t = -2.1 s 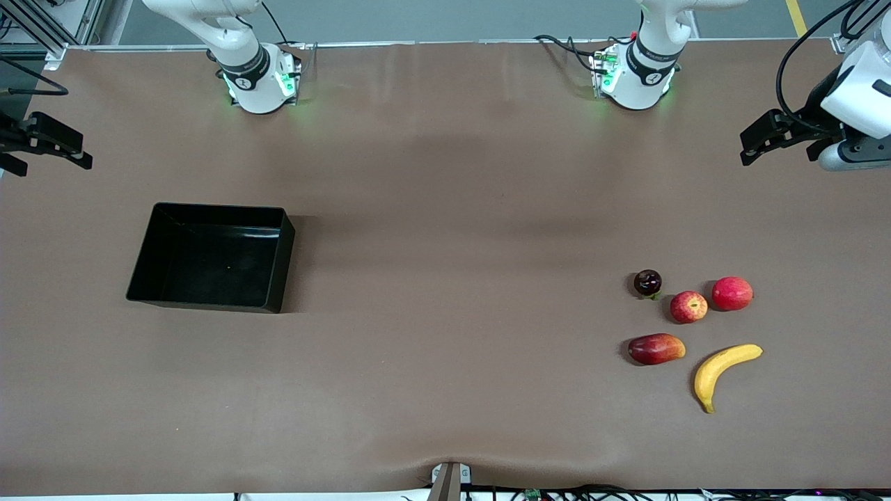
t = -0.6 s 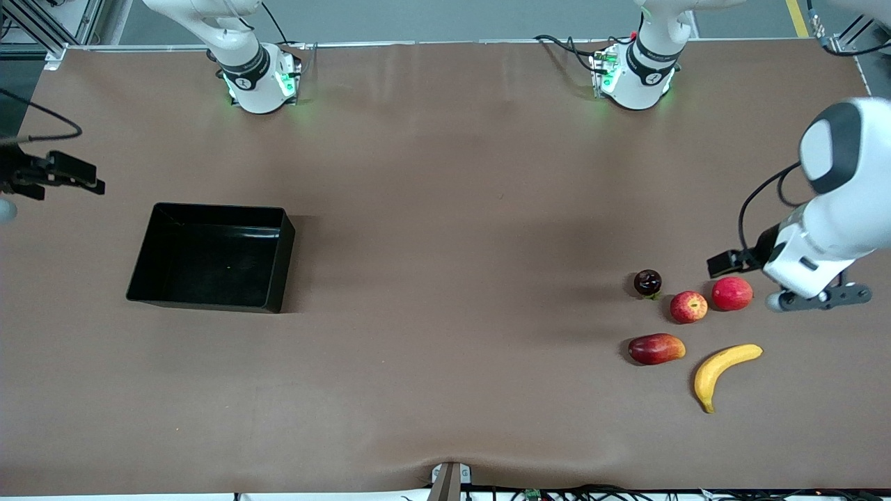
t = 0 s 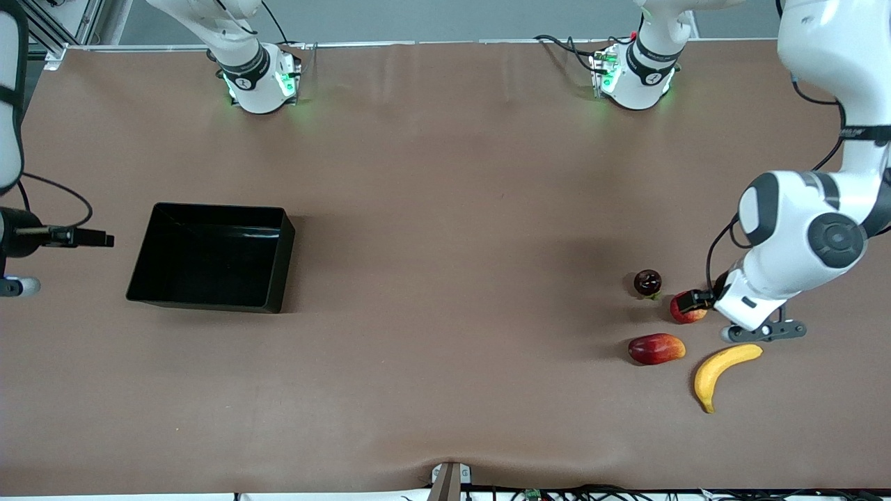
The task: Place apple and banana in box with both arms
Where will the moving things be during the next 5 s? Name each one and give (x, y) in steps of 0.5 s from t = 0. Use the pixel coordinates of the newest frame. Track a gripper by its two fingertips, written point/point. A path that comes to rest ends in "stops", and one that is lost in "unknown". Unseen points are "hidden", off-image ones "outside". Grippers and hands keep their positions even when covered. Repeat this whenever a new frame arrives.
black box: (212, 257) (212, 257) (212, 257) (211, 257) (208, 255) (209, 247) (221, 249) (283, 251) (341, 251) (389, 248) (436, 245)
red-yellow apple: (688, 306) (688, 306) (688, 306) (688, 306) (688, 306) (692, 304) (697, 293) (696, 289) (693, 284) (683, 279) (673, 274)
robot's left gripper: (683, 311)/(725, 307) (671, 315)/(712, 313) (673, 312)/(713, 310) (671, 311)/(710, 308) (675, 310)/(704, 308) (681, 308)/(712, 307) (684, 289)/(718, 289) (688, 286)/(723, 285) (680, 287)/(714, 285) (673, 283)/(708, 281) (657, 275)/(692, 272)
robot's right gripper: (65, 240)/(110, 241) (81, 254)/(121, 255) (109, 260)/(146, 260) (123, 260)/(151, 257) (145, 258)/(147, 258) (142, 256)/(144, 255) (149, 256)/(151, 256) (204, 259)/(206, 259) (276, 255)/(278, 255) (345, 245)/(347, 245) (397, 242)/(399, 242)

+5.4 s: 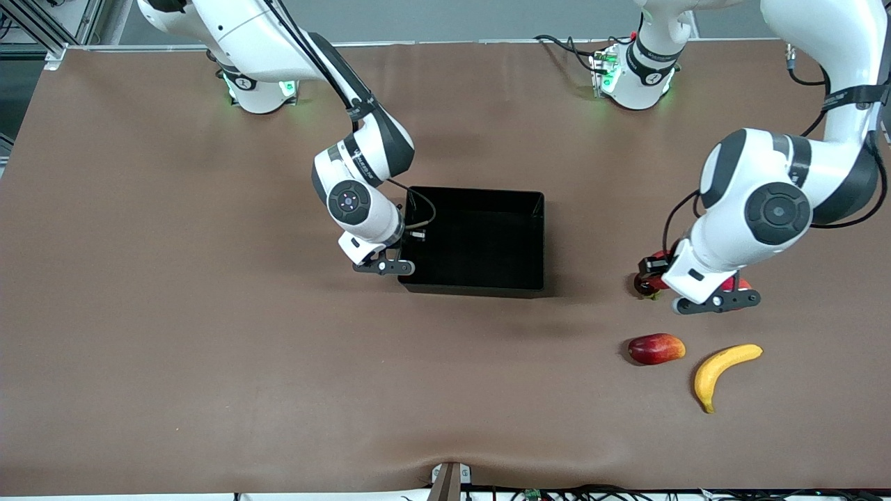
red-yellow apple: (665, 270) hidden hidden hidden (503, 218) stops
robot's left gripper: (648, 274)/(682, 269) (607, 264)/(639, 257) (544, 242)/(574, 232) (496, 227)/(525, 221) (485, 223)/(512, 221) (487, 222)/(513, 220) (487, 224)/(515, 221) (485, 231)/(522, 224) (531, 257)/(576, 254) (621, 282)/(668, 286) (687, 306)/(731, 320)
robot's right gripper: (406, 242)/(409, 242) (395, 242)/(422, 243) (362, 251)/(403, 255) (311, 259)/(355, 266) (246, 244)/(295, 252) (175, 217)/(228, 224) (91, 184)/(147, 191) (54, 163)/(111, 167) (57, 163)/(113, 166) (41, 160)/(102, 162) (29, 161)/(89, 161)

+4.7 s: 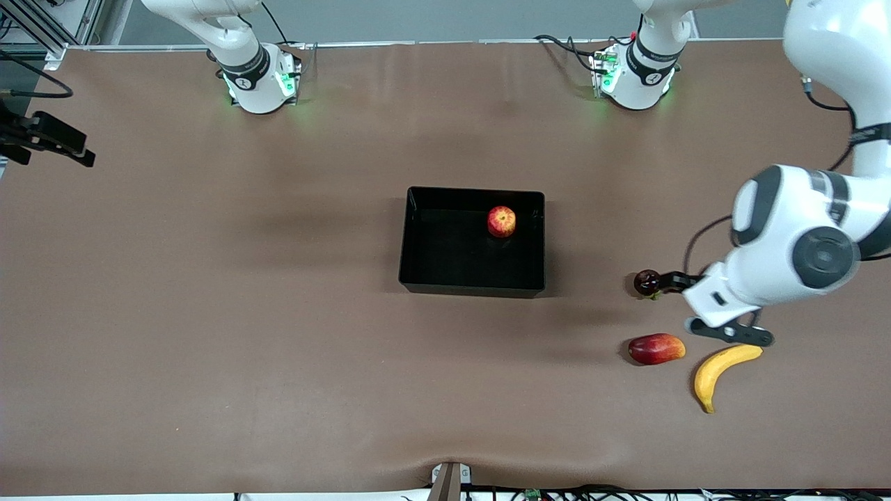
robot's left gripper: (667, 290)/(713, 298) (691, 317)/(732, 338) (701, 332)/(737, 360) (707, 343)/(737, 375) (707, 349)/(733, 377) (728, 373)/(732, 377) (711, 354)/(712, 354) (679, 338)/(680, 339) (716, 349)/(721, 353) (715, 360)/(737, 382) (705, 361)/(732, 389)

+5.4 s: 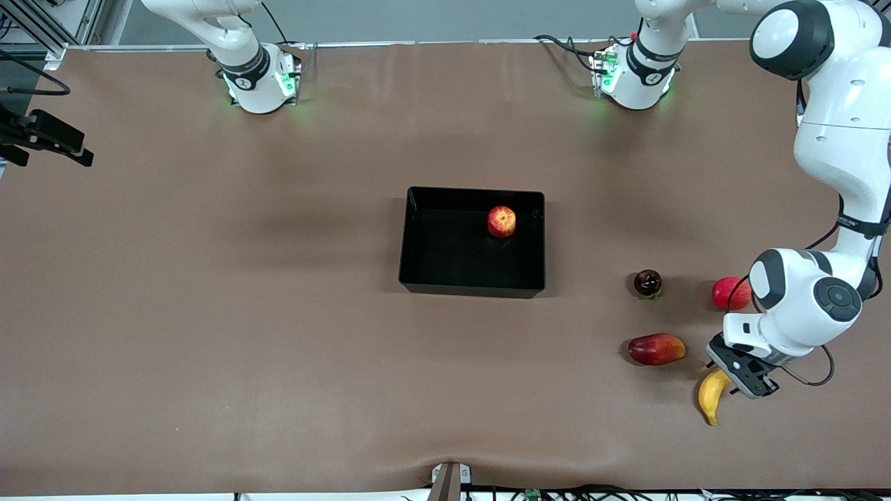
yellow banana: (724, 384) (727, 386) (730, 387) (695, 369) (628, 351) (552, 320) (486, 278) (451, 242) (443, 232) (441, 241) (441, 246)
robot's left gripper: (711, 367)/(734, 392) (711, 373)/(723, 387) (720, 373)/(734, 387) (686, 350)/(701, 363) (617, 334)/(634, 342) (540, 310)/(558, 314) (473, 269)/(489, 272) (436, 235)/(452, 237) (428, 236)/(443, 237) (428, 244)/(442, 244) (418, 249)/(452, 250)

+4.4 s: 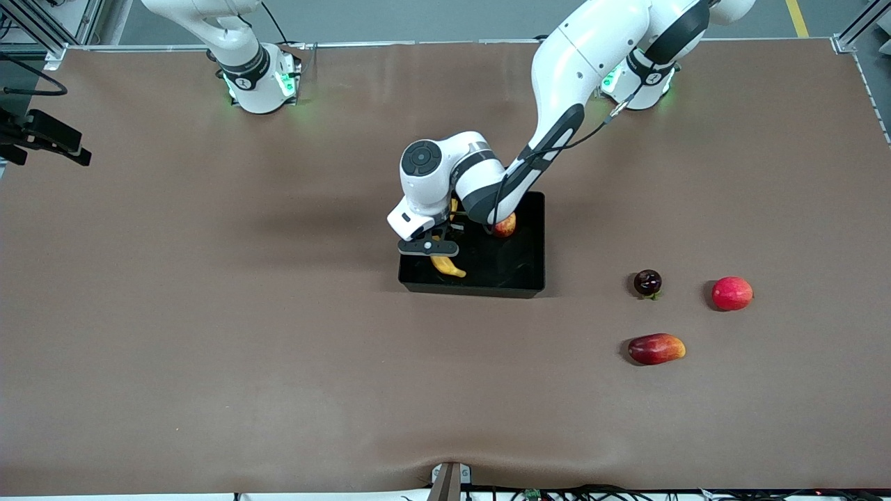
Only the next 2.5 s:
robot's left gripper: (428, 243)/(443, 244) (420, 246)/(447, 247) (473, 264)/(519, 258) (596, 238)/(653, 231) (685, 203)/(746, 198) (740, 151)/(799, 151)

